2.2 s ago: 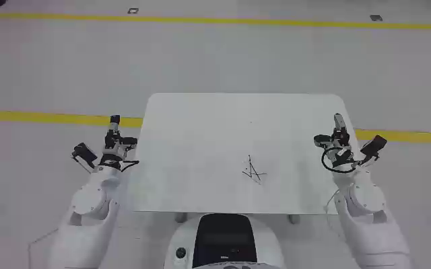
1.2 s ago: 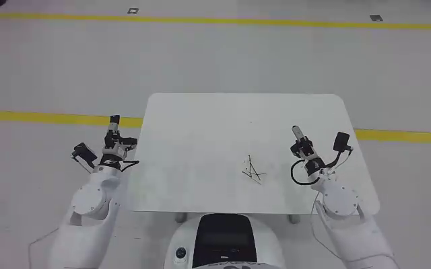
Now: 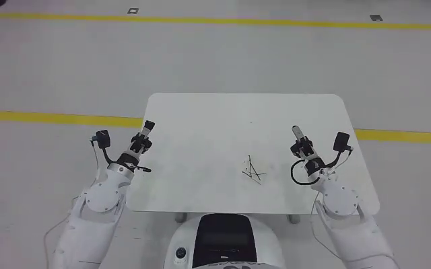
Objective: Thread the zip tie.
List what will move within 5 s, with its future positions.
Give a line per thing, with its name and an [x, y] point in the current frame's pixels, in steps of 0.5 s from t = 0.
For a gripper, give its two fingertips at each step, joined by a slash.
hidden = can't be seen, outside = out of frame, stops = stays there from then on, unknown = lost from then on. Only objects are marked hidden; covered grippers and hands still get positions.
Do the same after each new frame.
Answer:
robot's right gripper: [294, 126]/[296, 145] [258, 134]/[282, 139] [251, 137]/[277, 139] [235, 157]/[265, 152] [235, 166]/[264, 155] [234, 178]/[262, 161] [236, 179]/[264, 160] [234, 184]/[258, 159] [234, 186]/[257, 160] [234, 184]/[259, 159] [240, 178]/[254, 164]

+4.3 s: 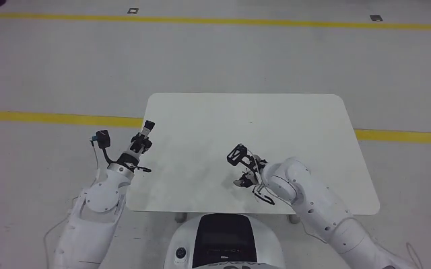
robot's right gripper: [233, 186]/[256, 160] [235, 181]/[257, 159] [245, 175]/[250, 170] [243, 177]/[250, 170] [244, 175]/[248, 170] [243, 175]/[247, 171] [243, 174]/[246, 171] [244, 173]/[245, 173] [245, 171]/[246, 170] [247, 165]/[247, 165] [247, 164]/[248, 164]

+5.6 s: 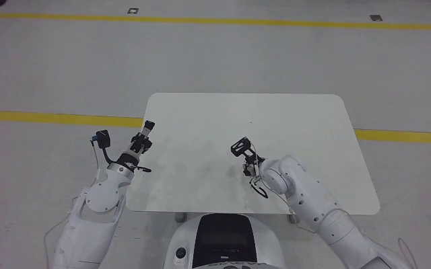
black zip tie: [251, 167] [251, 167] [251, 167] [251, 167] [250, 166] [250, 166] [244, 159] [235, 152] [228, 148] [220, 145] [219, 145]
robot's right gripper: [243, 167]/[247, 164] [247, 169]/[254, 163] [247, 173]/[255, 167] [248, 171]/[252, 168] [250, 166]/[251, 166] [252, 161]/[253, 161] [249, 158]/[249, 158] [230, 146]/[230, 146] [225, 146]/[225, 146] [219, 141]/[219, 141] [219, 141]/[219, 141]

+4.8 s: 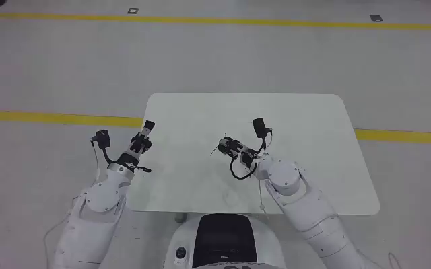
robot's left gripper: [144, 139]/[151, 123] [147, 139]/[155, 124] [145, 132]/[176, 134] [161, 127]/[194, 144] [176, 131]/[206, 155] [190, 135]/[216, 164] [192, 136]/[217, 165] [196, 135]/[221, 164] [200, 137]/[223, 164] [208, 142]/[219, 155] [212, 145]/[217, 150]

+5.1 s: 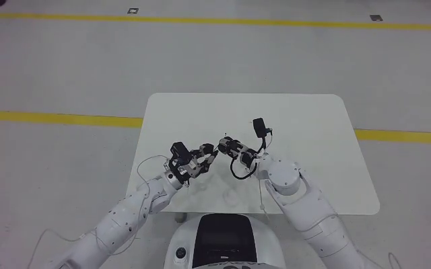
black zip tie: [219, 145] [219, 145] [219, 145] [215, 147] [217, 150] [217, 150] [217, 150] [214, 147] [206, 142] [203, 144] [200, 144]
robot's left gripper: [213, 145]/[217, 150] [214, 145]/[218, 151] [216, 148]/[216, 148] [213, 150]/[213, 150] [214, 152]/[214, 153] [214, 152]/[214, 153] [214, 152]/[214, 153] [211, 148]/[212, 148] [204, 152]/[204, 152] [199, 154]/[199, 154] [199, 146]/[199, 146]
robot's right gripper: [219, 141]/[219, 141] [219, 141]/[219, 141] [219, 141]/[219, 141] [215, 134]/[226, 149] [216, 132]/[229, 152] stops

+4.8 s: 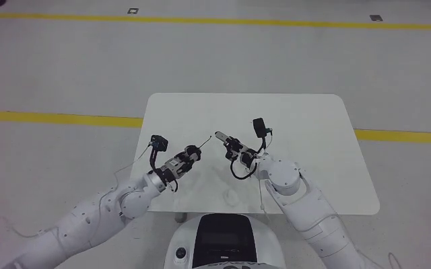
black zip tie: [201, 145] [197, 142] [200, 147] [201, 153] [197, 157] [195, 157] [196, 153] [197, 154] [199, 157] stops
robot's left gripper: [199, 149]/[200, 149] [196, 143]/[196, 143] [197, 151]/[197, 151] [200, 158]/[200, 158] [193, 160]/[193, 160] [191, 162]/[191, 162] [191, 156]/[191, 156] [190, 154]/[190, 154] [194, 161]/[194, 161] stops
robot's right gripper: [216, 132]/[229, 152] [216, 132]/[229, 152] [216, 132]/[229, 152] [216, 132]/[229, 152] [216, 132]/[229, 152] [216, 132]/[229, 152] [216, 132]/[229, 152] [206, 144]/[215, 165] [208, 145]/[212, 167] [212, 143]/[212, 168] [213, 144]/[213, 170]

